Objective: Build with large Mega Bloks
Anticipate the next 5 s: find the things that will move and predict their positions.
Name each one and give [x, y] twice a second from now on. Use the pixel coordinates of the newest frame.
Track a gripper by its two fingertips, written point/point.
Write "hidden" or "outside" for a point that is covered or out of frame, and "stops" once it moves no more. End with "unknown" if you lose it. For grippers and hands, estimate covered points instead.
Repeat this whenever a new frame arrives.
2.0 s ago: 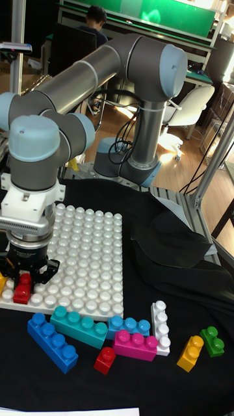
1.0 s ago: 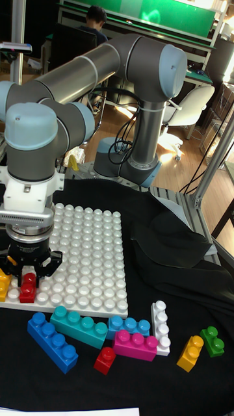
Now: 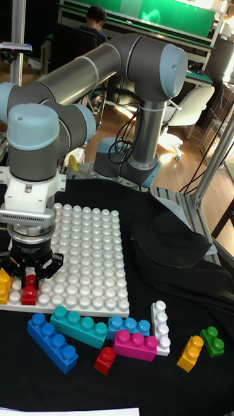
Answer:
black two-finger gripper: [23, 288]/[37, 289] [27, 287]/[37, 288] [31, 286]/[37, 287] [33, 286]/[36, 286] [29, 286]/[33, 286] [25, 286]/[29, 286] [23, 291]/[29, 291] [23, 305]/[35, 301] [26, 313]/[43, 305] [29, 321]/[52, 307] [32, 328]/[61, 309]

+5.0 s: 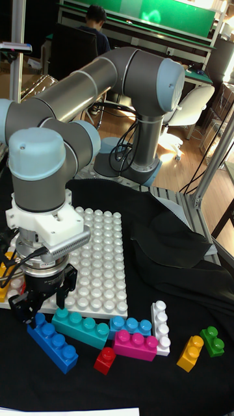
blue four-stud block: [53, 342] [53, 342] [53, 342] [52, 344] [51, 347] [50, 349] [41, 342] [33, 336] [32, 311] [38, 297] [46, 285]
black two-finger gripper: [32, 328]/[61, 309] [27, 330]/[55, 315] [23, 331]/[49, 322] [26, 335]/[50, 325] [30, 339]/[50, 329] [34, 344]/[51, 333] [26, 336]/[44, 327] [17, 328]/[37, 321] [21, 301]/[40, 299] [29, 287]/[47, 287] [38, 276]/[56, 277]

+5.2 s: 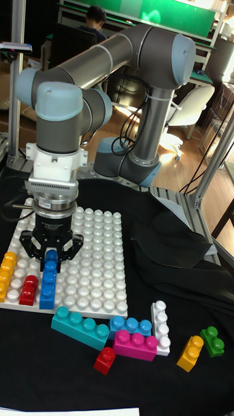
red two-stud block: [29, 291] [29, 291] [30, 290] [32, 290] [33, 291] [35, 292] [36, 293] [38, 295] [37, 291] [34, 294] [33, 295]
blue four-stud block: [49, 280] [46, 276] [46, 276] [47, 276] [48, 278] [49, 279] [50, 281] [51, 282] [51, 277] [47, 279] [46, 280]
white studded baseplate: [65, 259] [65, 259] [66, 258] [66, 258] [65, 257] [64, 257] [62, 258] [60, 258] [60, 257] [58, 258] [58, 259]
yellow four-stud block: [4, 277] [4, 277] [6, 277] [7, 278] [8, 279] [8, 281] [8, 284] [8, 287] [7, 282] [5, 285] [4, 286]
black two-finger gripper: [42, 271]/[59, 273] [39, 267]/[56, 269] [40, 268]/[56, 269] [40, 269]/[57, 270] [40, 271]/[57, 271] [40, 273]/[58, 272] [41, 276]/[60, 275] [41, 279]/[63, 277] [42, 275]/[59, 272] [37, 272]/[55, 270] [37, 272]/[54, 270]

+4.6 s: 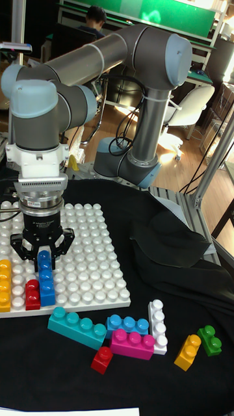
red two-stud block: [33, 295] [33, 295] [32, 295] [32, 295] [32, 295] [29, 294] [27, 293] stops
blue four-stud block: [46, 279] [46, 280] [46, 281] [46, 281] [46, 282] [44, 281] [41, 281] stops
yellow four-stud block: [4, 286] [4, 285] [4, 285] [4, 285] [4, 285] [3, 284] [1, 283] stops
black two-finger gripper: [36, 272]/[54, 269] [37, 272]/[53, 270] [38, 272]/[53, 271] [39, 272]/[53, 271] [39, 273]/[53, 272] [38, 275]/[58, 272] [37, 277]/[63, 272] [43, 286]/[68, 277] [52, 299]/[72, 285] [60, 313]/[76, 294] [63, 323]/[76, 304]

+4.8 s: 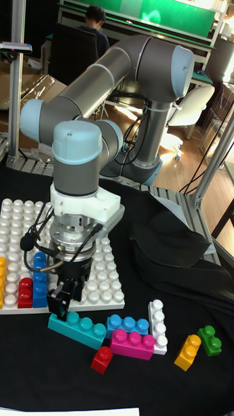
teal four-stud block: [77, 328] [76, 331] [75, 333] [73, 336] [73, 322] [73, 308] [72, 297] [69, 291] [67, 284] [67, 283] [67, 281]
red one-stud block: [102, 360] [102, 361] [102, 363] [102, 364] stops
black two-finger gripper: [63, 321]/[78, 301] [62, 326]/[75, 308] [61, 331]/[72, 314] [61, 336]/[69, 320] [60, 319]/[73, 307] [60, 301]/[76, 295] [59, 288]/[77, 285] [58, 281]/[76, 281] [57, 275]/[74, 276] [58, 273]/[74, 274] [58, 272]/[74, 272]

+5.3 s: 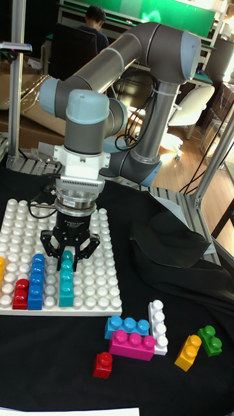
red two-stud block: [21, 294] [22, 295] [23, 295] [24, 296] [24, 296] [23, 295] [21, 294] [19, 292] [15, 290] stops
blue four-stud block: [37, 282] [37, 283] [38, 283] [39, 283] [39, 283] [37, 282] [36, 282] [35, 280] [31, 279] stops
teal four-stud block: [67, 279] [66, 280] [66, 281] [66, 282] [66, 283] [65, 282] [65, 281] [63, 280] [59, 280] stops
yellow four-stud block: [0, 282] [0, 283] [0, 284] [0, 284] [0, 284] [0, 283] [0, 282] [0, 280] [0, 276] [0, 274] [0, 274]
black two-finger gripper: [58, 271]/[75, 271] [58, 272]/[74, 272] [57, 273]/[73, 274] [57, 274]/[73, 275] [58, 276]/[74, 276] [56, 280]/[75, 279] [55, 284]/[76, 283] [53, 287]/[75, 285] [50, 287]/[73, 285] [49, 286]/[80, 283] [50, 286]/[90, 280]

